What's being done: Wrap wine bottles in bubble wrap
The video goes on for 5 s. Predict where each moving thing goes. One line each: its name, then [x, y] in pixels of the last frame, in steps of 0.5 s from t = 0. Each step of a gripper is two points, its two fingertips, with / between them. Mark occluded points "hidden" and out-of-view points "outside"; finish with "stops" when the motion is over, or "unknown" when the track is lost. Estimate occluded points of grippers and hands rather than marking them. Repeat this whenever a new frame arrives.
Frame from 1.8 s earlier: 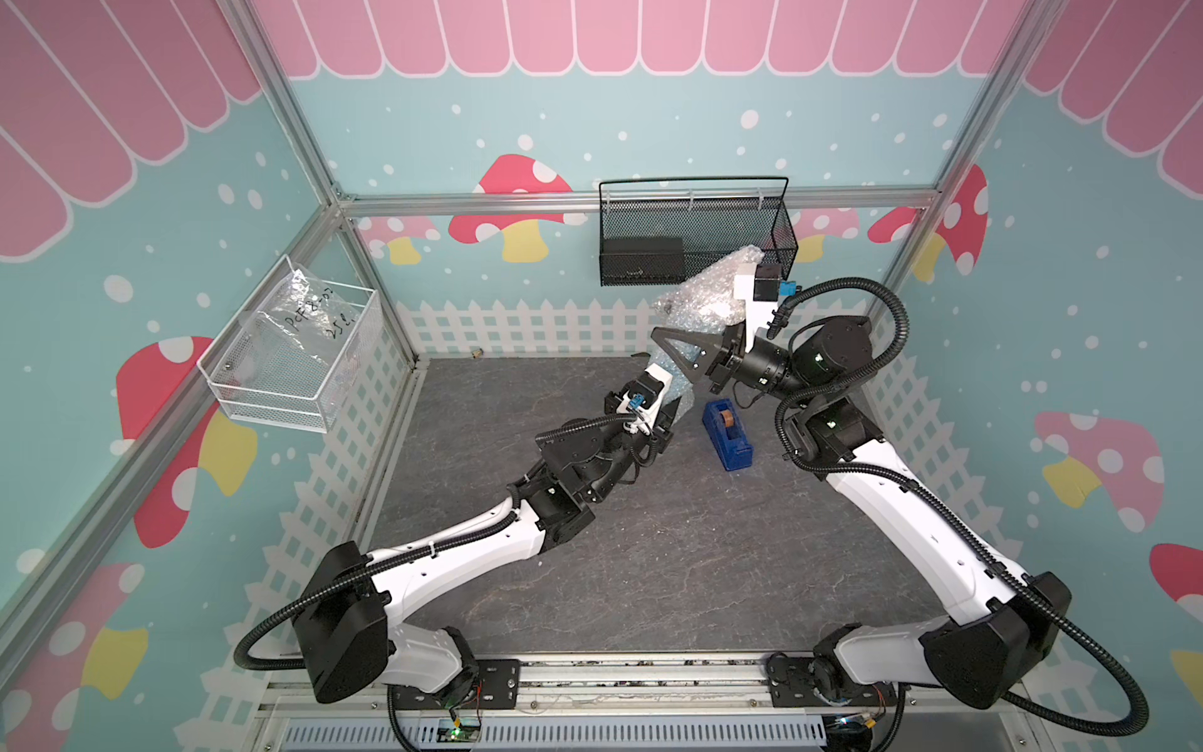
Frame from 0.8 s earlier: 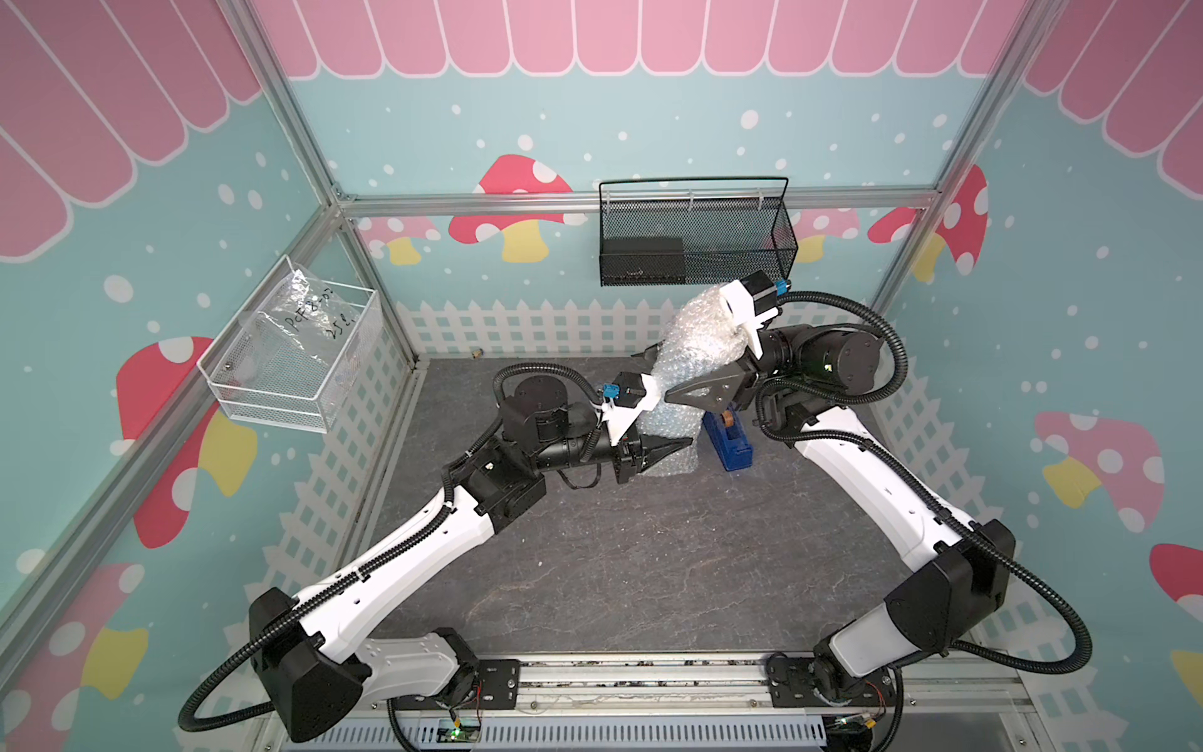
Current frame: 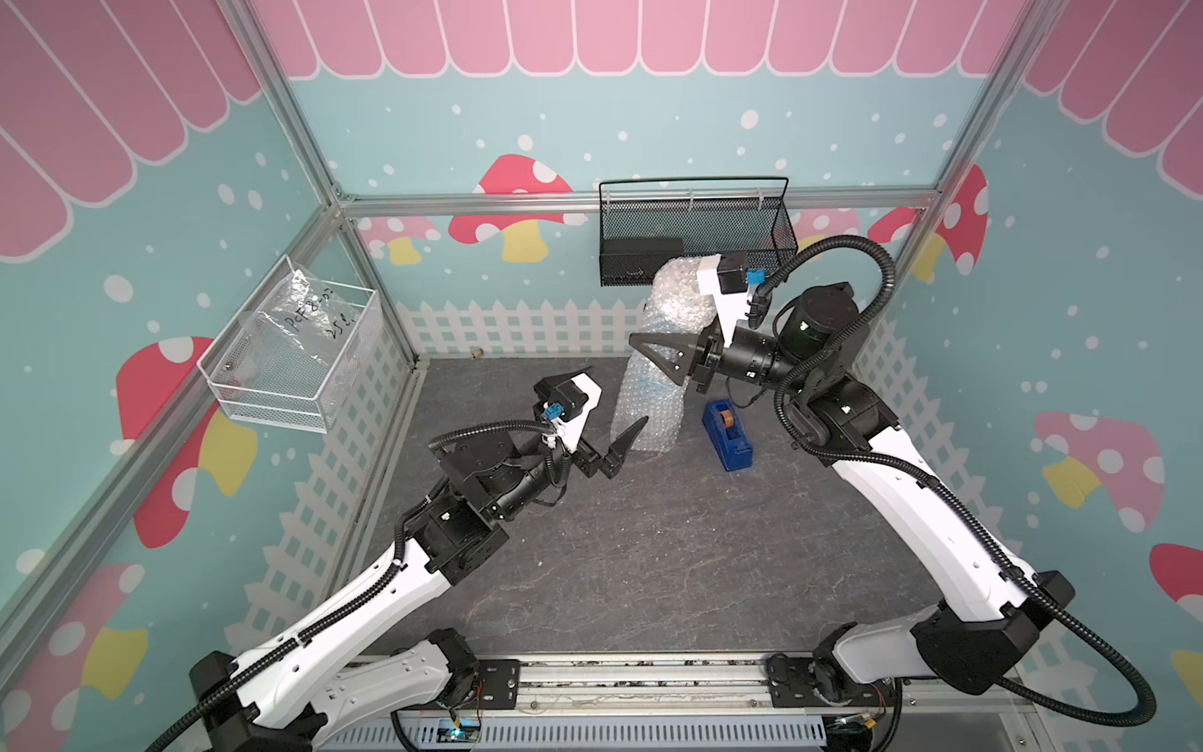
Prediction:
bubble-wrapped blue bottle: [665, 352] [669, 346] [671, 361] [672, 375] [671, 388] [664, 391] [669, 375] [675, 359] [677, 353] [675, 360] [672, 367]
robot's left gripper: [595, 371]/[645, 418] [648, 356]/[696, 403] [658, 350]/[683, 363] [665, 363]/[687, 389] [693, 410]/[700, 444] [671, 396]/[695, 457] [637, 371]/[679, 423] [666, 383]/[692, 412] [673, 390]/[685, 408] [676, 405]/[690, 444] [672, 389]/[692, 425]
robot's right gripper: [633, 335]/[644, 311] [630, 334]/[646, 314] [638, 321]/[656, 304] [629, 345]/[645, 310] [644, 382]/[637, 336] [637, 377]/[630, 345] [626, 353]/[629, 329] [636, 343]/[643, 322] [643, 351]/[647, 317] [644, 372]/[636, 345] [648, 352]/[645, 332]

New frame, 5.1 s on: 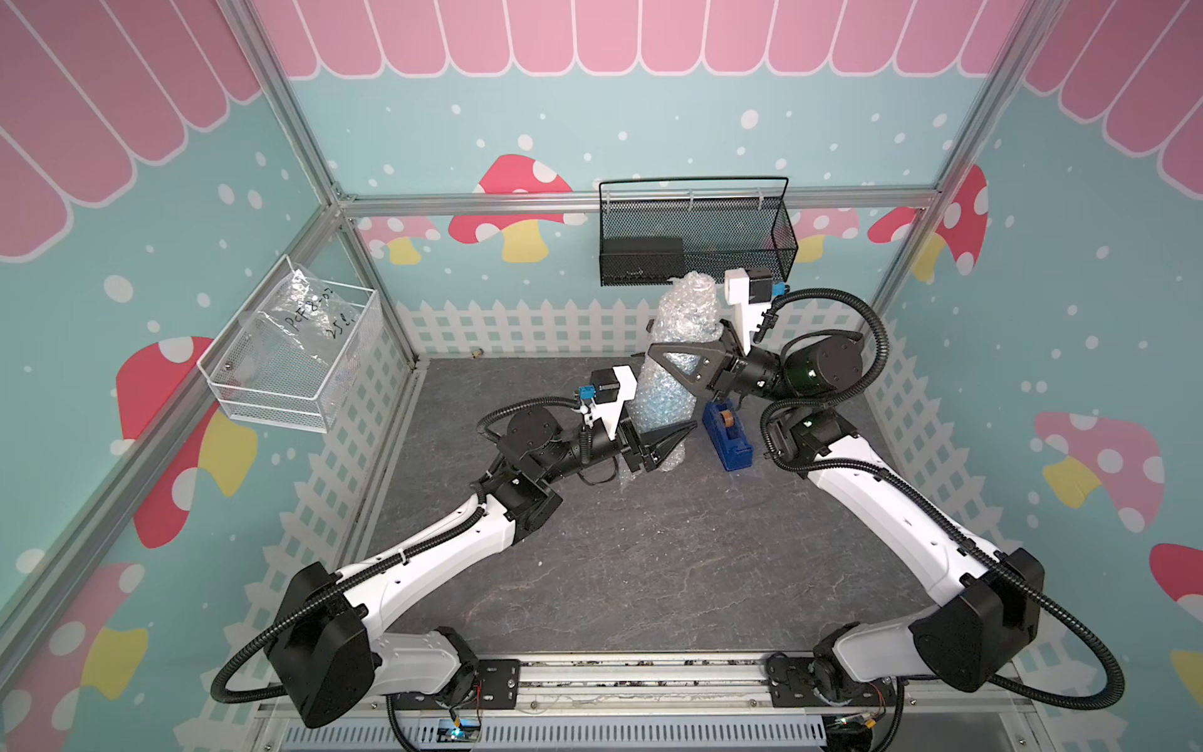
bubble-wrapped blue bottle: [671, 368] [675, 356] [664, 360] [643, 360] [621, 352] [608, 367] [571, 393] [562, 395] stops
robot's left gripper: [674, 384]/[695, 424] [684, 387]/[694, 403] [676, 399]/[684, 416] [651, 391]/[658, 407] [638, 389]/[645, 404] [618, 406]/[627, 422] [566, 428]/[579, 444] [557, 429]/[570, 443] stops
robot's right gripper: [651, 347]/[648, 328] [656, 336]/[654, 312] [640, 355]/[646, 311] [676, 361]/[695, 298] [688, 372]/[702, 320] [745, 345]/[779, 329] [742, 426]/[753, 424] [737, 429]/[744, 428] [733, 434]/[739, 434] stops

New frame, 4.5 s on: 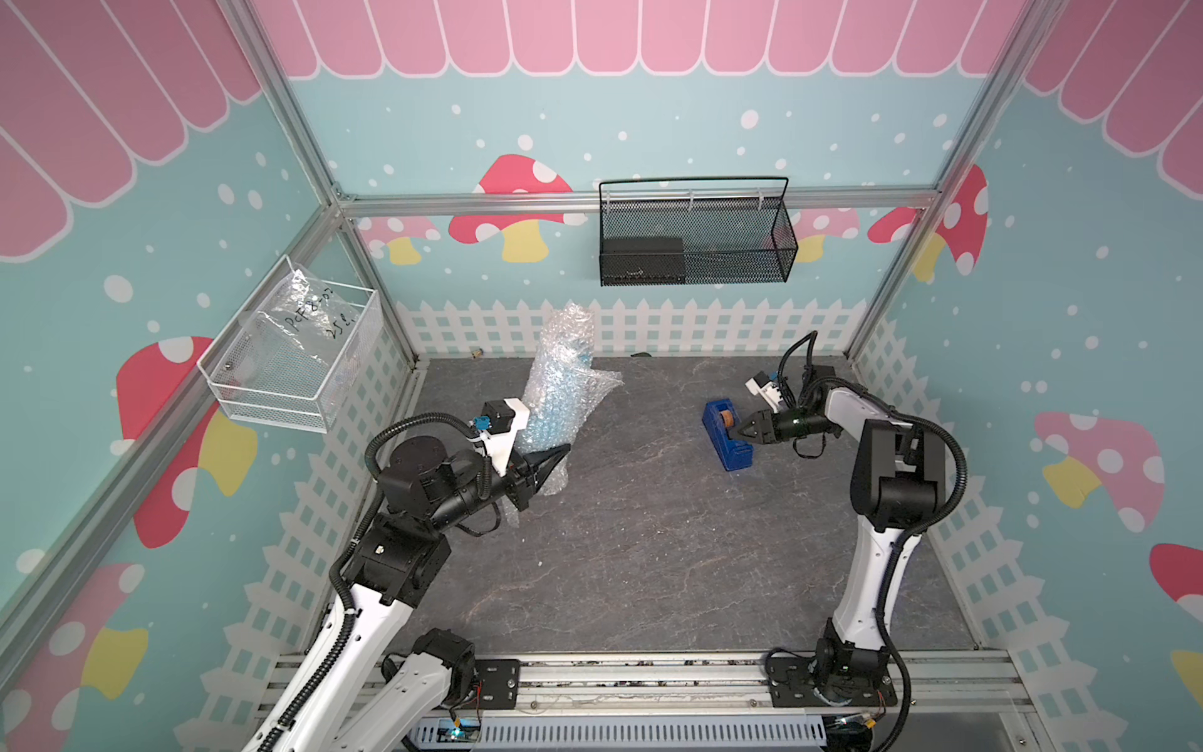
robot's right gripper: [730, 434]/[735, 434] [729, 435]/[734, 435] [735, 436]/[739, 437] [737, 437]/[740, 439] [735, 437]/[737, 438] [734, 436]/[735, 437] [734, 434]/[734, 434] [732, 428]/[732, 428] [732, 404]/[732, 404] [731, 386]/[731, 387] [731, 390]/[731, 391]

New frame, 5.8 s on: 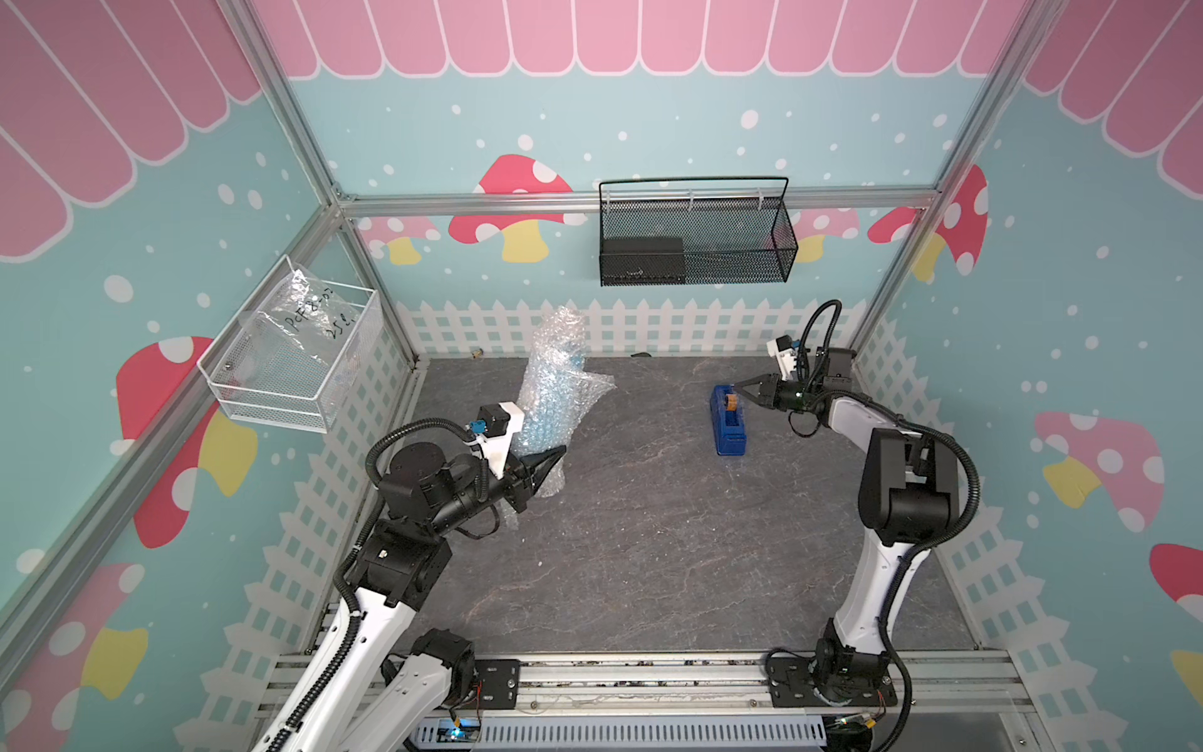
clear tape strip: hidden hidden hidden hidden [735, 395] [731, 384] [728, 393] [732, 421] [734, 434] [734, 438] [737, 451]
robot's right gripper: [734, 386]/[735, 386] [733, 401]/[733, 401] [735, 393]/[735, 393] [736, 410]/[736, 410] [738, 383]/[738, 383] [733, 368]/[733, 368] [729, 393]/[729, 393] [733, 441]/[733, 441] [742, 446]/[742, 446] [739, 458]/[739, 458] [740, 461]/[740, 461]

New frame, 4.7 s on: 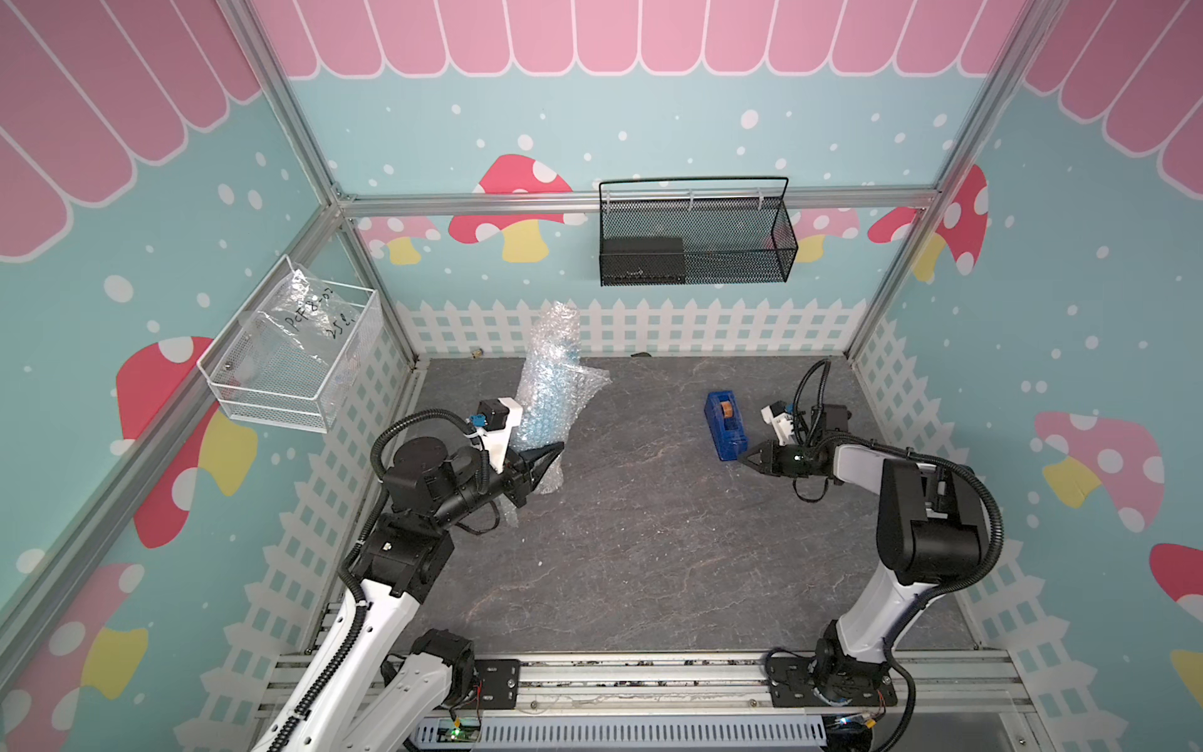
bubble-wrapped blue bottle: [549, 397] [549, 397] [553, 395] [569, 396] [585, 403] [587, 405] [582, 404] [580, 405] stops
clear tape strip: [733, 440] [739, 459] [741, 440] [654, 436] [605, 436] [600, 430] [597, 425] [593, 425] stops
robot's left gripper: [547, 432]/[560, 443] [547, 432]/[560, 443] [546, 431]/[559, 442] [562, 435]/[574, 447] [564, 437]/[577, 449] [570, 441]/[582, 454] [567, 440]/[580, 454] stops
robot's right gripper: [739, 458]/[739, 458] [743, 470]/[743, 471] [743, 442]/[743, 442] [636, 434]/[636, 434] [608, 447]/[608, 447] [601, 442]/[601, 442] [598, 435]/[598, 434] [595, 437]/[596, 424] [586, 440]/[588, 420] [584, 433]/[584, 433] [581, 443]/[581, 434]

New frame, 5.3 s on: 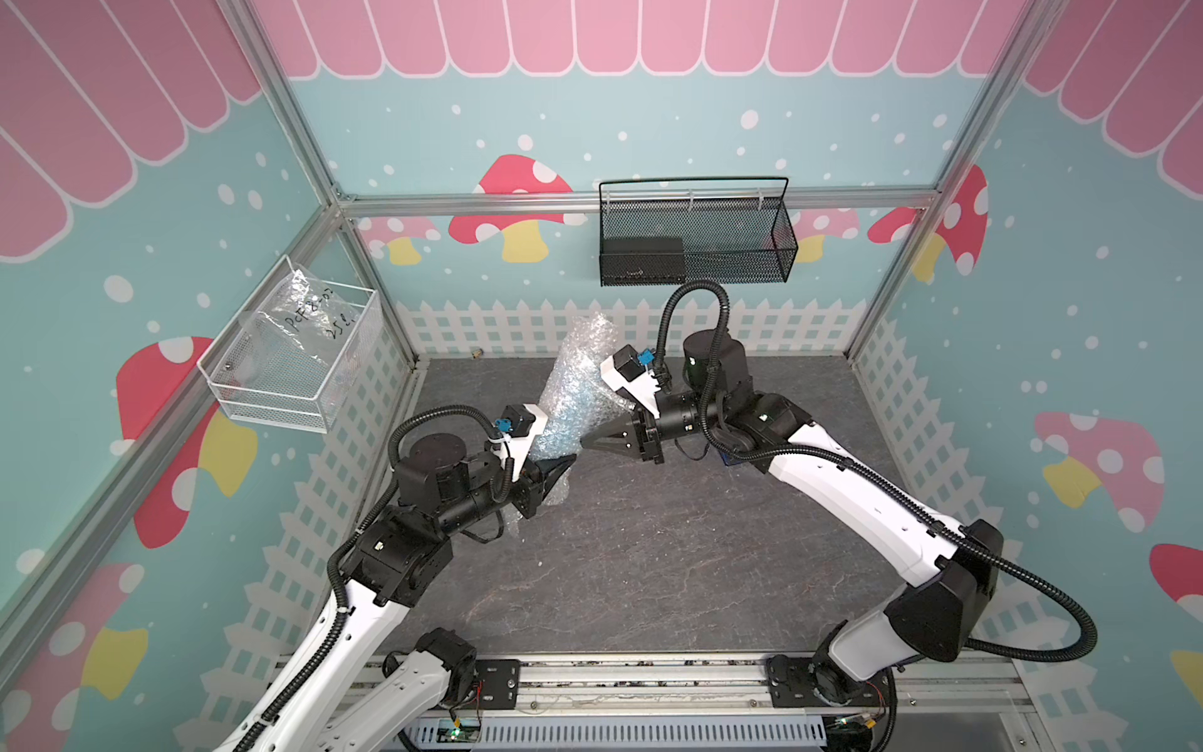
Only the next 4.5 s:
bubble-wrapped blue bottle: [573, 404] [575, 409] [573, 400] [574, 398] [577, 402] [580, 407] [591, 405] [603, 415] stops
clear tape strip: [586, 417] [609, 404] [603, 394] [605, 389] [610, 391] [615, 393] [626, 391] [631, 402] stops
robot's left gripper: [559, 442]/[573, 455] [568, 446]/[579, 462] [572, 436]/[583, 452] [573, 434]/[584, 449] [573, 433]/[584, 449] [580, 445]/[589, 461] [598, 450]/[603, 467] [611, 463]/[613, 481] [615, 459]/[617, 477] [618, 455]/[621, 475]
robot's right gripper: [581, 443]/[581, 434] [630, 455]/[637, 409] [649, 473]/[639, 424] [628, 461]/[621, 430] [614, 437]/[614, 437] [613, 434]/[613, 434] [609, 433]/[609, 432] [607, 429]/[607, 421] [608, 425]/[606, 413] [621, 422]/[619, 397]

